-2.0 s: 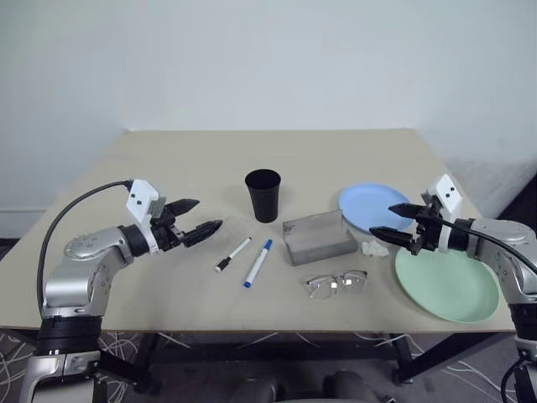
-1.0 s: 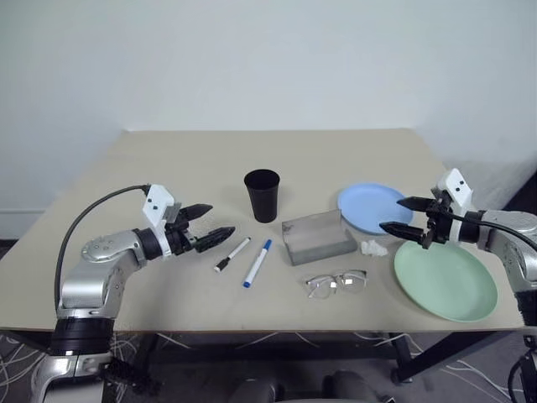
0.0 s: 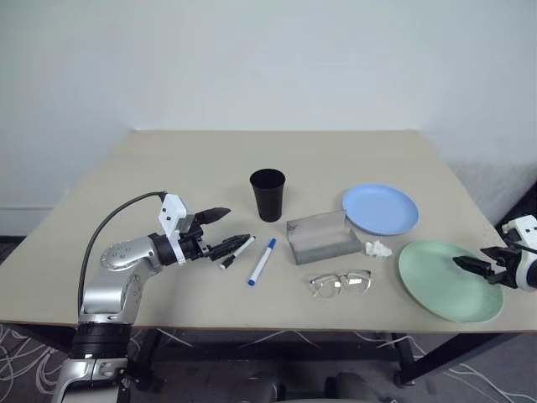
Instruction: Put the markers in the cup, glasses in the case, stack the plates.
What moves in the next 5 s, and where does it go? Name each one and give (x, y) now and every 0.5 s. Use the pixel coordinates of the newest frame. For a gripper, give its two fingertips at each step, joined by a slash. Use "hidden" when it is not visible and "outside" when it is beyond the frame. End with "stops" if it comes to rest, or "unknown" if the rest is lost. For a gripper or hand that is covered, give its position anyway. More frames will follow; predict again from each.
green plate: (451, 281) (448, 279) (438, 264) (413, 229) (388, 194) (376, 193) (370, 198) (362, 201) (361, 201) (362, 201) (367, 203)
crumpled white tissue: (378, 249) (376, 248) (374, 247) (371, 246) (369, 245) (371, 247) (365, 245) (361, 243) (360, 243) (361, 243) (365, 244)
clear-framed glasses: (341, 284) (339, 283) (337, 282) (335, 281) (333, 280) (335, 282) (330, 281) (326, 280) (326, 280) (326, 280) (331, 280)
gray glasses case: (322, 238) (320, 237) (319, 237) (317, 236) (314, 235) (315, 237) (310, 237) (305, 237) (305, 236) (305, 236) (310, 237)
blue-capped marker: (262, 262) (261, 262) (259, 262) (257, 262) (255, 262) (256, 264) (251, 264) (247, 266) (247, 266) (248, 265) (251, 264)
black-capped marker: (237, 253) (236, 253) (235, 254) (233, 254) (230, 254) (230, 256) (225, 257) (221, 259) (221, 259) (222, 258) (226, 256)
left gripper: (231, 210)/(250, 235) (231, 213)/(250, 237) (231, 215)/(250, 239) (230, 216)/(250, 240) (230, 217)/(249, 241) (228, 217)/(248, 241) (227, 220)/(248, 244) stops
right gripper: (480, 249)/(453, 259) (473, 267)/(468, 274) (463, 260)/(467, 265) (443, 225)/(446, 230) (423, 190)/(425, 195) (405, 181)/(409, 188) (397, 186)/(401, 192) (383, 191)/(388, 201) (387, 199)/(366, 213) (360, 221)/(345, 241) (365, 235)/(350, 254)

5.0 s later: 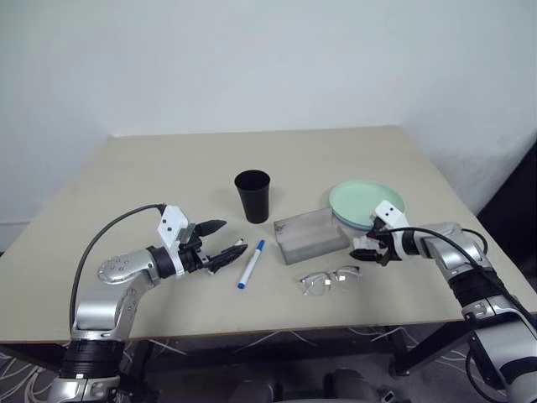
crumpled white tissue: (365, 244) (366, 239) (370, 215) (363, 191) (361, 201) (352, 194) (353, 194) (358, 195) (364, 196) stops
left gripper: (227, 222)/(248, 245) (227, 221)/(248, 245) (227, 220)/(248, 244) (229, 220)/(250, 243) (235, 219)/(255, 244) (248, 217)/(267, 245) (290, 228)/(301, 261) (326, 238)/(332, 272) (334, 246)/(339, 279) (342, 257)/(345, 280) (341, 270)/(343, 281)
right gripper: (365, 235)/(350, 254) (362, 239)/(355, 245) (365, 214)/(359, 219) (360, 187)/(355, 190) (375, 184)/(365, 191) (408, 160)/(385, 179) (408, 192)/(400, 218) (403, 210)/(401, 239) (401, 217)/(398, 246) (400, 220)/(397, 250) (400, 221)/(396, 250)

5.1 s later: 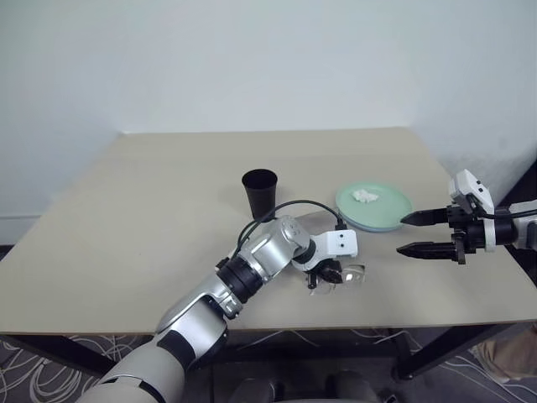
clear-framed glasses: (336, 279) (342, 276) (334, 269) (330, 264) (324, 271) (317, 284) (313, 285) (313, 285) (315, 283) (321, 273) (324, 256)
left gripper: (341, 273)/(342, 281) (344, 272)/(345, 276) (336, 266)/(336, 270) (331, 263)/(331, 266) (325, 268)/(325, 272) (318, 280)/(318, 284) (314, 279)/(313, 282) (317, 279)/(315, 282) (316, 276)/(315, 279) (321, 265)/(320, 269) (323, 249)/(321, 253)

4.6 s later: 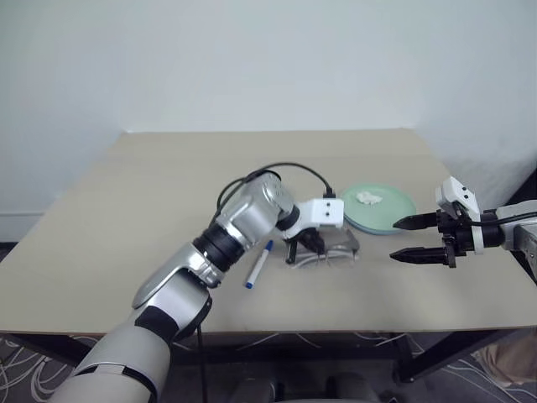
gray glasses case: (320, 238) (321, 240) (323, 241) (325, 247) (325, 250) (324, 253) (324, 255) (324, 256) (325, 263) (326, 268) (326, 269)
left gripper: (324, 251)/(322, 254) (323, 249)/(321, 252) (321, 247)/(320, 251) (323, 247)/(322, 252) (323, 237)/(324, 242) (324, 226)/(326, 232) (318, 218)/(319, 224) (314, 222)/(313, 231) (311, 240)/(309, 248) (312, 241)/(311, 248) (294, 221)/(298, 228)
right gripper: (392, 225)/(389, 255) (392, 225)/(388, 255) (391, 225)/(387, 255) (391, 225)/(387, 255) (390, 225)/(386, 255) (390, 225)/(385, 255) (389, 226)/(385, 256) (388, 228)/(384, 258) (389, 227)/(386, 257) (394, 220)/(391, 250) (402, 215)/(398, 244)

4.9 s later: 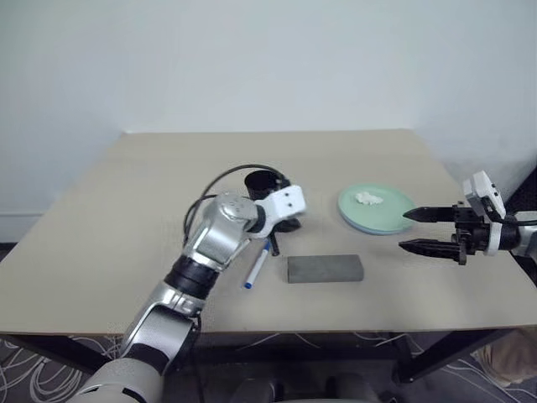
blue-capped marker: (258, 264) (258, 264) (258, 264) (258, 264) (258, 264) (259, 264) (261, 260) (262, 234) (282, 167) (274, 151) (266, 161)
left gripper: (299, 220)/(300, 227) (276, 226)/(291, 234) (258, 231)/(283, 241) (260, 235)/(286, 245) (259, 244)/(284, 254) (263, 248)/(283, 257) (271, 246)/(277, 250) (273, 216)/(279, 220) (291, 144)/(296, 147) (278, 127)/(284, 130) (269, 136)/(277, 139)
right gripper: (403, 215)/(399, 243) (398, 217)/(393, 246) (393, 220)/(388, 249) (388, 224)/(384, 252) (387, 225)/(383, 253) stops

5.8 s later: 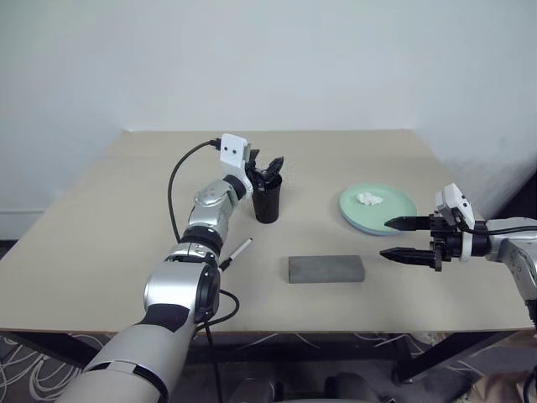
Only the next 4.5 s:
black-capped marker: (235, 254) (235, 254) (231, 256) (232, 256) (234, 255) (234, 255) (233, 256) (232, 256) (252, 228) (279, 192)
left gripper: (258, 149)/(284, 157) (258, 143)/(283, 151) (255, 140)/(279, 150) (250, 167)/(272, 180) (244, 201)/(263, 218) (247, 218)/(263, 231) (247, 228)/(257, 237) (247, 238)/(252, 243) (269, 206)/(274, 210) (297, 165)/(301, 169)

